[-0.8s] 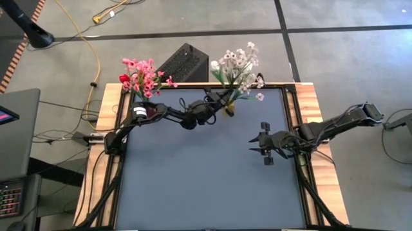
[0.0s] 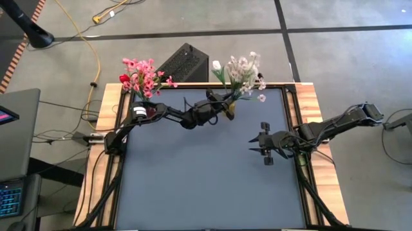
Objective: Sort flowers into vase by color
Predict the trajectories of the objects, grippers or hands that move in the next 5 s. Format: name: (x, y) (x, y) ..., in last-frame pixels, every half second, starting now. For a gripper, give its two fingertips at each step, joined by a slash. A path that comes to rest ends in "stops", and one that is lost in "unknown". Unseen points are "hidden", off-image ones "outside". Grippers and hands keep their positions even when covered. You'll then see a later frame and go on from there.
white blossom sprig: (243, 76) (245, 76) (246, 77) (241, 77) (235, 78) stops
robot's left gripper: (232, 94)/(234, 96) (232, 94)/(235, 97) (232, 95)/(235, 98) (230, 94)/(233, 97) (228, 95)/(234, 100) (227, 96)/(233, 102) (226, 104)/(231, 111) (222, 119)/(225, 127) (198, 134)/(200, 140) (175, 130)/(176, 136) (163, 130)/(163, 135)
robot's right gripper: (249, 149)/(249, 142) (249, 149)/(249, 142) (249, 149)/(249, 142) (249, 149)/(249, 142) (249, 149)/(249, 142) (249, 149)/(249, 142) (247, 147)/(247, 140) (242, 145)/(242, 138) (229, 151)/(229, 144) (227, 148)/(227, 141) (244, 139)/(245, 132)

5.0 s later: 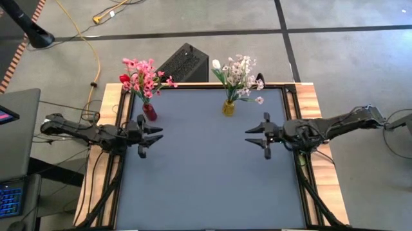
robot's left gripper: (163, 130)/(163, 135) (162, 133)/(162, 138) (162, 139)/(162, 144) stops
robot's right gripper: (244, 139)/(245, 132) (247, 140)/(247, 133) (250, 139)/(250, 136) (250, 139)/(250, 139) (250, 134)/(250, 133) stops

